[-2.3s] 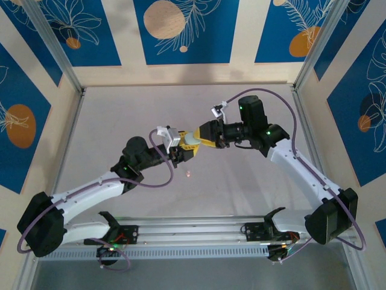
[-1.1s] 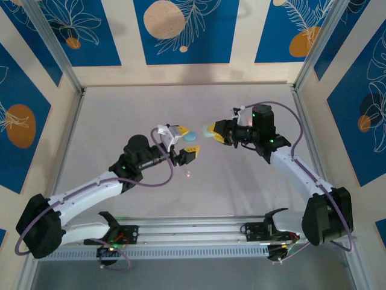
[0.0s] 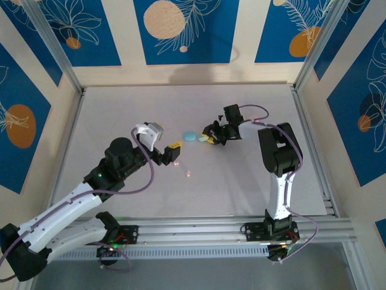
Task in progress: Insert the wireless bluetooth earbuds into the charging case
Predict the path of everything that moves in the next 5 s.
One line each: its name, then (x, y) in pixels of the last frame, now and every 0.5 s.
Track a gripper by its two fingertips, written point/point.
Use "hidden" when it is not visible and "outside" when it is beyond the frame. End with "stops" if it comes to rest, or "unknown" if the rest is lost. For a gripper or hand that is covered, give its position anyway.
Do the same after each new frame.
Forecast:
pink charging case: (253, 120) (253, 120) hidden (253, 120) (253, 120) (253, 122) (250, 126) hidden (215, 173) hidden hidden
robot's left gripper: (162, 127)/(180, 141) (163, 127)/(182, 142) (164, 128)/(183, 143) (167, 132)/(185, 148) (167, 133)/(185, 148) (166, 133)/(185, 148) (165, 132)/(184, 147) (153, 129)/(175, 139) (138, 127)/(162, 134) (140, 127)/(164, 134) (144, 129)/(167, 135)
robot's right gripper: (203, 135)/(206, 138) (208, 135)/(216, 141) (249, 104)/(257, 110) (252, 110)/(261, 116) (250, 115)/(261, 120) (249, 119)/(257, 123) (242, 125)/(249, 127) (214, 150)/(220, 146) (211, 172)/(215, 167) (211, 178)/(217, 170) (210, 174)/(214, 168)

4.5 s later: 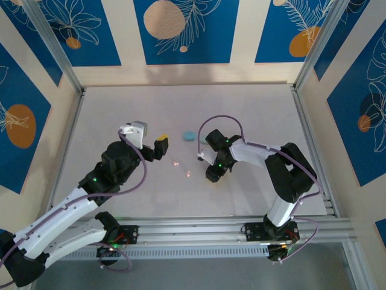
pink charging case: hidden hidden (206, 157) hidden hidden hidden (201, 133) (201, 131) (200, 134) (198, 137) (197, 138)
robot's left gripper: (140, 127)/(164, 134) (144, 129)/(167, 135) (180, 131)/(193, 141) (192, 140)/(201, 148) (199, 142)/(205, 146) (199, 137)/(202, 138) (199, 131)/(201, 130) (200, 130)/(201, 129) (199, 130)/(202, 129) (191, 131)/(196, 144) (193, 134)/(197, 146)
robot's right gripper: (211, 178)/(217, 170) (210, 174)/(214, 168) (205, 161)/(207, 152) (201, 153)/(204, 144) (200, 151)/(203, 142) (200, 148)/(206, 134) (206, 140)/(212, 127) (202, 138)/(206, 127) (202, 138)/(204, 129) (201, 141)/(201, 134) (201, 144)/(201, 137)

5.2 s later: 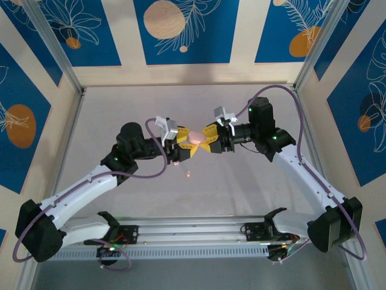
pink charging case: (197, 138) (195, 136) (197, 136) (197, 136) (194, 135) (187, 131) (181, 128) (176, 127) (172, 126) stops
robot's left gripper: (194, 135)/(197, 146) (194, 134)/(197, 144) (195, 136)/(197, 143) (195, 137)/(197, 144) (193, 138)/(195, 145) (185, 133)/(188, 139) (176, 129)/(180, 135) (172, 129)/(176, 135) stops
robot's right gripper: (201, 144)/(200, 137) (200, 142)/(200, 135) (200, 143)/(199, 135) (201, 139)/(201, 129) (200, 130)/(203, 123) (211, 117)/(219, 112) (207, 137)/(215, 139) (191, 168)/(198, 169) (176, 158)/(182, 158) (171, 161)/(177, 158) (171, 163)/(176, 160)

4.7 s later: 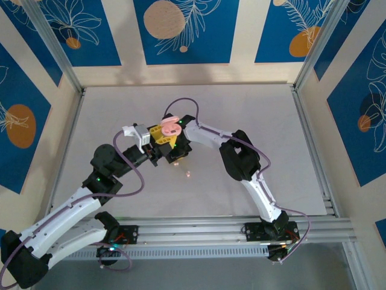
pink charging case: (171, 126) (171, 126) (171, 126) (171, 126) (173, 126) (176, 126) (179, 126) (184, 127) (188, 129) stops
pink earbud: (176, 163) (178, 163) (180, 163) (182, 163) (188, 156) (194, 149) (200, 142) (200, 139) (195, 135) (191, 132) (189, 133)
robot's left gripper: (170, 129)/(174, 135) (170, 129)/(174, 135) (170, 129)/(174, 135) (170, 129)/(174, 135) (173, 129)/(178, 135) (175, 130)/(179, 135) (177, 129)/(182, 134) (183, 130)/(187, 135) (187, 131)/(191, 137) stops
robot's right gripper: (171, 162)/(177, 159) (171, 163)/(176, 160) (173, 163)/(176, 161) (178, 162)/(181, 161) (193, 143)/(194, 146) (196, 139)/(196, 142) (198, 136)/(199, 139) (201, 133)/(201, 136) (191, 129)/(192, 131) (189, 126)/(190, 128) (187, 127)/(188, 128)

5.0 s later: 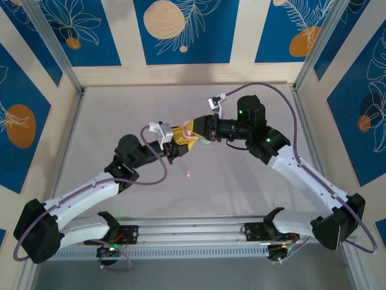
robot's right gripper: (187, 127)/(188, 128) (184, 129)/(186, 129) (184, 130)/(188, 130) (185, 130)/(189, 130) (189, 132)/(195, 132) (210, 132)/(215, 131) (205, 140)/(212, 135) (201, 143)/(206, 133) (203, 135)/(209, 126) (202, 131)/(208, 124) (207, 134)/(214, 126)

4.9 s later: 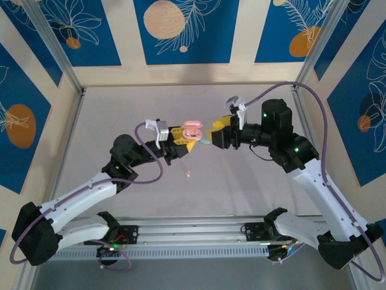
pink charging case: (192, 130) (189, 128) (185, 127) (183, 128) (183, 128) (183, 128) (183, 128) (183, 128) (183, 128) (184, 128) (188, 130)
pink earbud: (189, 134) (185, 132) (182, 130) (180, 131) (180, 131) (180, 131) (180, 131) (180, 131) (180, 131) (180, 131) (184, 133)
pink earbud: (188, 174) (188, 174) (188, 174) (189, 174) (194, 174) (194, 173) (193, 173) (193, 173) (191, 173) (195, 170) (206, 155)
robot's left gripper: (191, 133)/(194, 139) (188, 130)/(191, 137) (184, 129)/(188, 136) (182, 130)/(186, 137) (182, 130)/(186, 137) (183, 130)/(186, 137) (183, 130)/(186, 137) (183, 130)/(186, 137) (183, 130)/(186, 137) (182, 130)/(186, 136) (186, 133)/(190, 139)
robot's right gripper: (207, 132)/(213, 124) (221, 136)/(228, 137) (197, 170)/(204, 172) (183, 172)/(193, 171) (194, 174)/(203, 172) (198, 170)/(206, 170) (193, 171)/(199, 173) (190, 171)/(195, 173) (190, 172)/(194, 173) (194, 169)/(197, 169) (210, 149)/(213, 149)

